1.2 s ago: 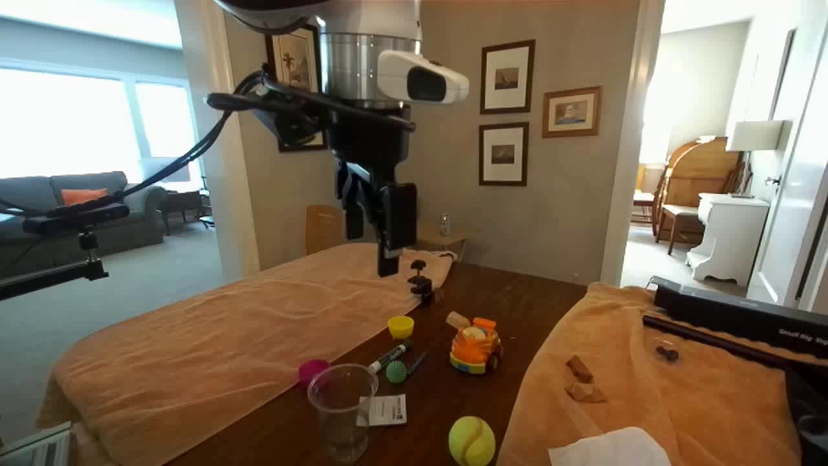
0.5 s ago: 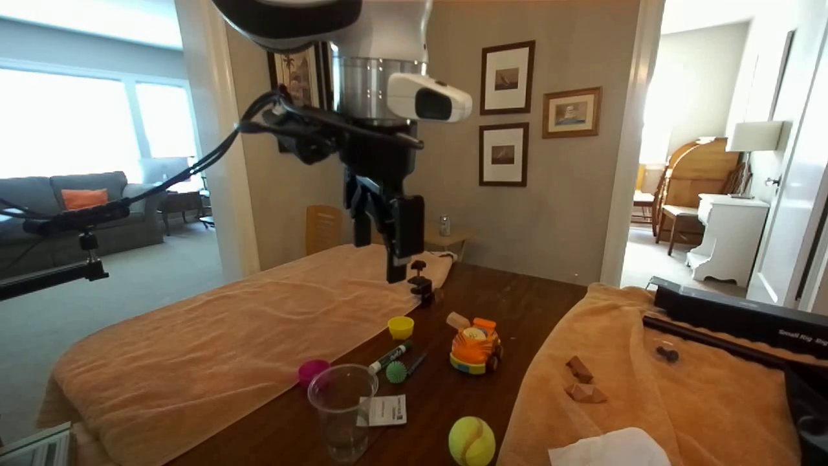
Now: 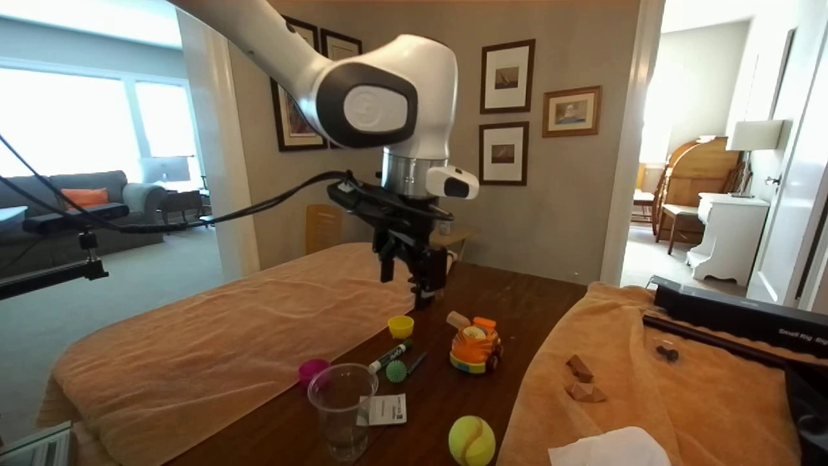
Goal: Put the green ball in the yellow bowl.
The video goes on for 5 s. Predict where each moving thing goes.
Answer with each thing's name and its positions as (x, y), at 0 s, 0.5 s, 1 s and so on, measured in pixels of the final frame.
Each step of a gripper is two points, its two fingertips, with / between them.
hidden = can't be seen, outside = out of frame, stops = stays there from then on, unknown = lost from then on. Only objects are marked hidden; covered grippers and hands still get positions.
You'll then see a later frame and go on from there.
green ball: (396, 371) (396, 371) (396, 371) (396, 371) (396, 372) (398, 372) (395, 357) (388, 326) (387, 305) (392, 314) (397, 318)
gripper: (421, 309)/(389, 284) (429, 334)/(397, 313) (430, 359)/(398, 337) (419, 369)/(388, 347) (415, 379)/(388, 358) (407, 382)/(393, 371) (400, 369)/(391, 362) (389, 329)/(381, 324) (393, 312)/(384, 308) (396, 324)/(385, 320) (403, 328)/(393, 326)

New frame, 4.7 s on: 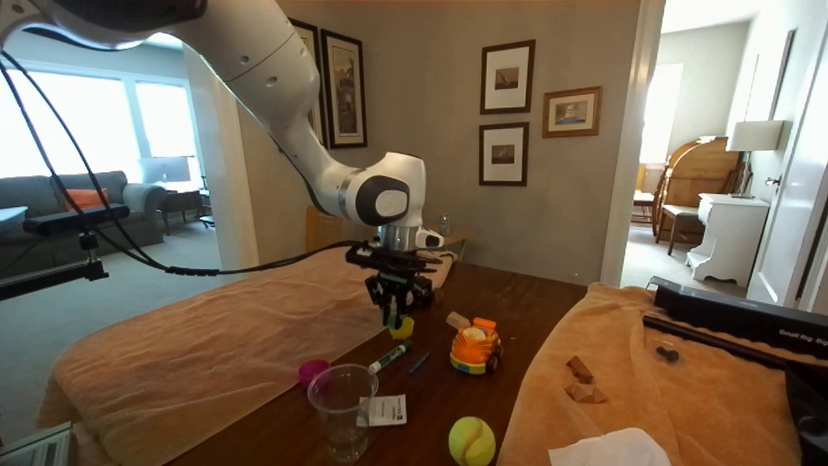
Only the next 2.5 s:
gripper: (398, 328)/(388, 325) (404, 326)/(394, 324) (404, 321)/(394, 319) (410, 321)/(391, 318) (401, 305)/(365, 299) (382, 279)/(352, 274)

